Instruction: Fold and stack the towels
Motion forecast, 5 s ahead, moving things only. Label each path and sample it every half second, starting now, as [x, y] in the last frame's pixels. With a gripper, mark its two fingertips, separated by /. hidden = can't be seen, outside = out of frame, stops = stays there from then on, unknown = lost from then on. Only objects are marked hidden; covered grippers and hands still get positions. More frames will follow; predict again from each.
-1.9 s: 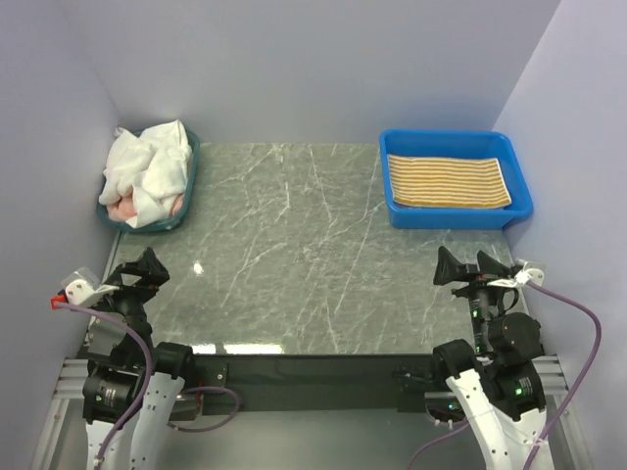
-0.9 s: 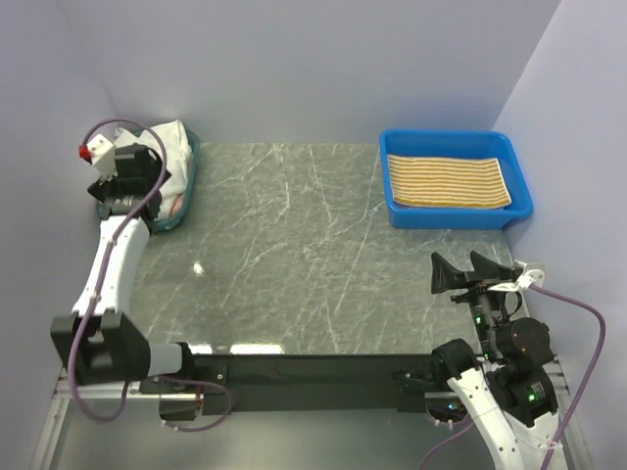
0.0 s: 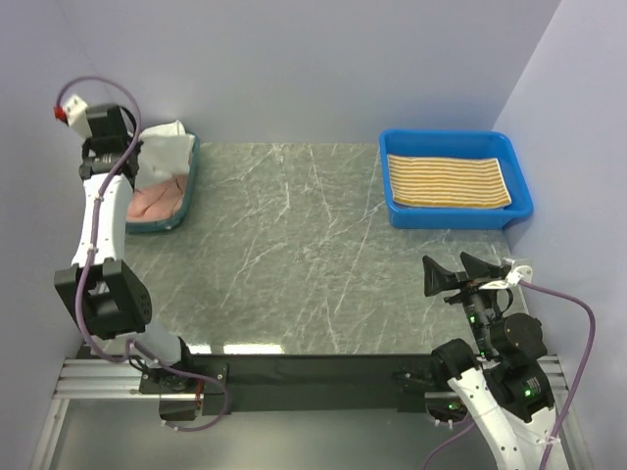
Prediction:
white towel: [142, 159] [168, 118] [290, 216] [339, 274] [339, 274] [339, 274] [339, 274] [339, 274] [338, 268] [339, 260] [345, 251]
robot's left gripper: [127, 146]/[127, 146] [214, 50]/[214, 50] [385, 201]/[394, 205] [303, 217]/[332, 220] [228, 219]/[255, 214] [223, 219]/[249, 219] [225, 229]/[247, 229] [219, 220]/[241, 218] [188, 192]/[217, 183] [178, 197]/[207, 187] [213, 207]/[239, 200]
robot's right gripper: [425, 254]/[458, 251] [424, 255]/[457, 251] [435, 253]/[470, 249] [413, 240]/[446, 233] [345, 268]/[368, 264] [326, 251]/[346, 248] [348, 244]/[365, 247] [358, 254]/[376, 257] [313, 284]/[322, 279] [327, 239]/[331, 239] [337, 245]/[355, 241]

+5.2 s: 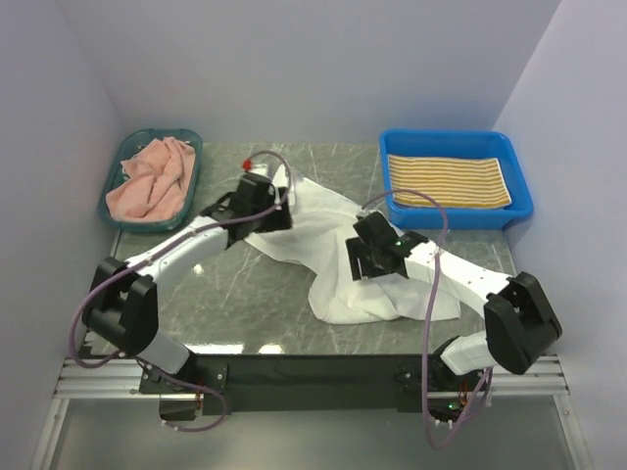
white towel: [345, 251] [346, 252] [315, 252] [298, 256] [298, 258] [299, 269] [300, 290] [300, 291] [301, 292] [304, 299] [305, 301]
robot's left gripper: [265, 223]/[291, 221] [300, 245]/[321, 244] [262, 214]/[277, 211] [230, 192]/[258, 185] [269, 261]/[296, 258] [267, 309]/[295, 306] [258, 288]/[286, 279] [228, 231]/[252, 220] [231, 253]/[255, 242] [240, 287]/[265, 275] [238, 223]/[261, 210]
robot's right gripper: [355, 275]/[377, 270] [365, 290]/[366, 290] [300, 333]/[300, 333] [289, 322]/[304, 310] [344, 291]/[360, 291] [337, 331]/[353, 329] [350, 266]/[360, 266] [317, 213]/[325, 213] [329, 224]/[336, 224] [355, 250]/[364, 251] [332, 202]/[340, 203]

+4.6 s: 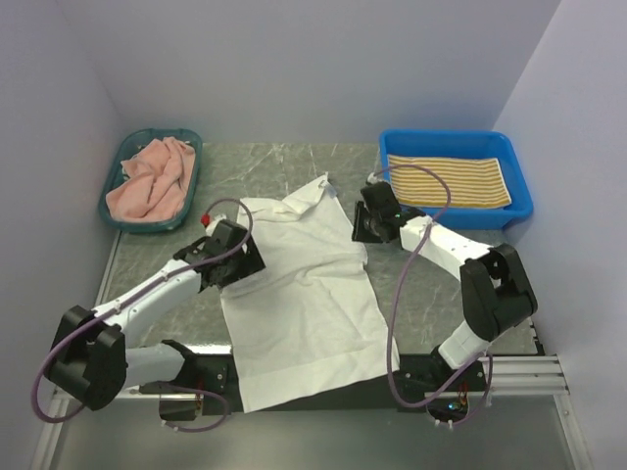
robot's left gripper: [236, 278]/[262, 266] [241, 229]/[263, 217] [235, 248]/[256, 233] [222, 273]/[241, 255] [232, 245]/[250, 229] [241, 243]/[254, 233] [248, 232]/[256, 225] [248, 237]/[258, 229] [248, 236]/[256, 229] [251, 231]/[251, 231] [239, 219]/[239, 219]
robot's right gripper: [353, 236]/[362, 237] [329, 211]/[337, 212] [333, 229]/[340, 230] [345, 244]/[352, 245] [338, 233]/[352, 235] [335, 235]/[349, 237] [335, 236]/[349, 237] [335, 237]/[348, 238] [334, 239]/[348, 240] [335, 239]/[348, 240] [329, 217]/[342, 219]

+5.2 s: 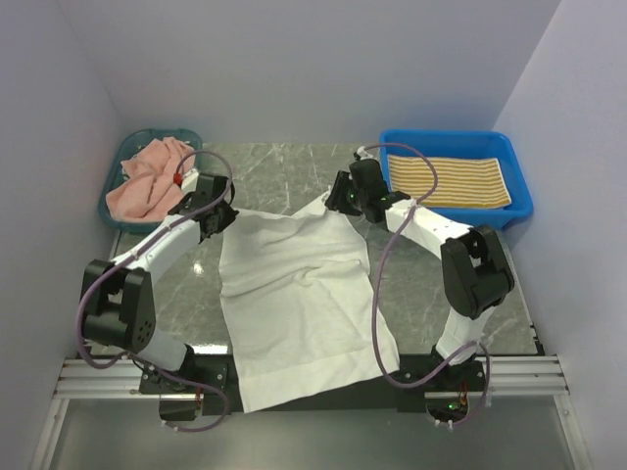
white towel: [304, 304] [304, 305] [304, 305] [303, 302] [303, 269] [304, 246] [304, 247] [303, 245] [299, 238] [294, 230] [293, 232]
blue plastic bin: [455, 179] [455, 179] [455, 179] [455, 179] [455, 179] [455, 179] [455, 179] [453, 177] [449, 173] [446, 168] [445, 167]
yellow striped towel: [448, 182] [448, 182] [448, 182] [448, 182] [448, 182] [448, 182] [448, 182] [447, 180] [444, 175] [441, 170] [440, 169]
robot's left gripper: [231, 218]/[231, 218] [227, 230]/[227, 230] [228, 234]/[228, 234] [227, 234]/[227, 234] [206, 170]/[206, 170] [200, 105]/[200, 105] [210, 133]/[210, 133] [236, 210]/[236, 210] [257, 274]/[257, 274] [245, 233]/[245, 233] [237, 244]/[237, 244]
robot's right gripper: [326, 204]/[337, 206] [321, 186]/[331, 190] [321, 181]/[331, 185] [331, 195]/[331, 195] [344, 143]/[344, 143] [346, 65]/[346, 65] [352, 112]/[352, 112] [371, 186]/[371, 186] [355, 259]/[355, 259] [343, 232]/[343, 232] [350, 230]/[350, 230]

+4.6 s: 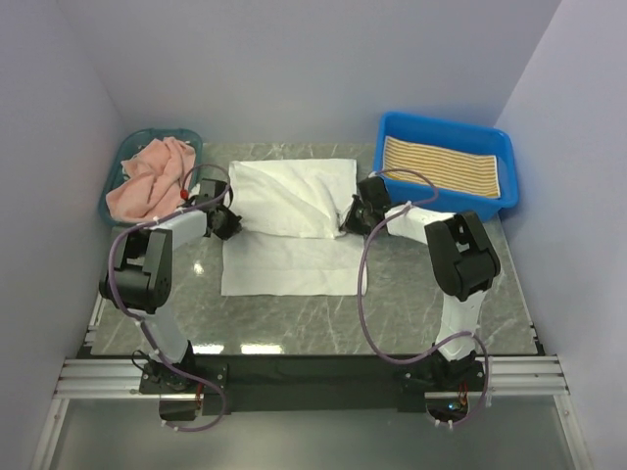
white towel: [293, 228] [293, 234] [294, 239] [294, 245] [296, 249] [299, 249] [307, 246] [312, 253] [307, 251] [299, 244] [292, 228]
robot's left gripper: [240, 230]/[240, 230] [236, 245]/[236, 245] [231, 248]/[231, 248] [209, 197]/[209, 197] [221, 276]/[221, 276] [233, 293]/[233, 293] [242, 283]/[242, 283] [237, 271]/[237, 271] [239, 295]/[239, 295] [226, 293]/[226, 293] [230, 270]/[230, 270]
robot's right gripper: [343, 228]/[343, 228] [354, 233]/[354, 233] [360, 231]/[360, 231] [362, 180]/[362, 180] [364, 268]/[364, 268] [364, 279]/[364, 279] [384, 260]/[384, 260] [385, 269]/[385, 269] [374, 302]/[374, 302] [360, 269]/[360, 269] [365, 240]/[365, 240]

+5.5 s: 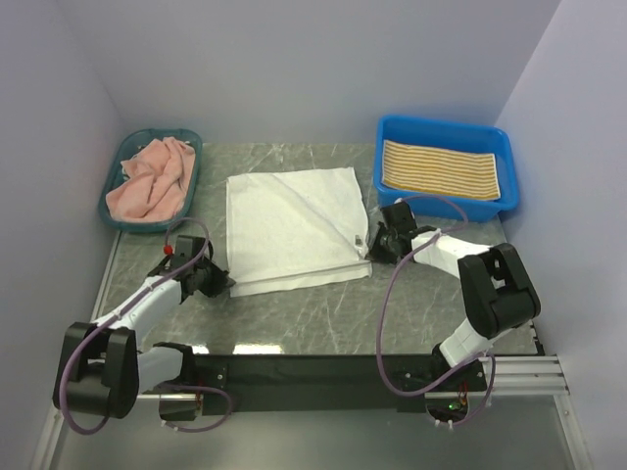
robot's left gripper: [232, 282]/[232, 282] [224, 238]/[224, 238] [227, 274]/[227, 274] [223, 285]/[226, 282] [210, 268]/[227, 250] [230, 281]/[241, 273] [232, 278]/[238, 274] [233, 279]/[241, 273] [233, 285]/[241, 280] [237, 287]/[247, 280] [242, 289]/[252, 283]
robot's right gripper: [369, 258]/[369, 258] [372, 229]/[372, 229] [371, 267]/[371, 267] [368, 270]/[369, 271] [372, 262]/[381, 266] [371, 278]/[378, 283] [376, 274]/[380, 277] [382, 271]/[387, 275] stops

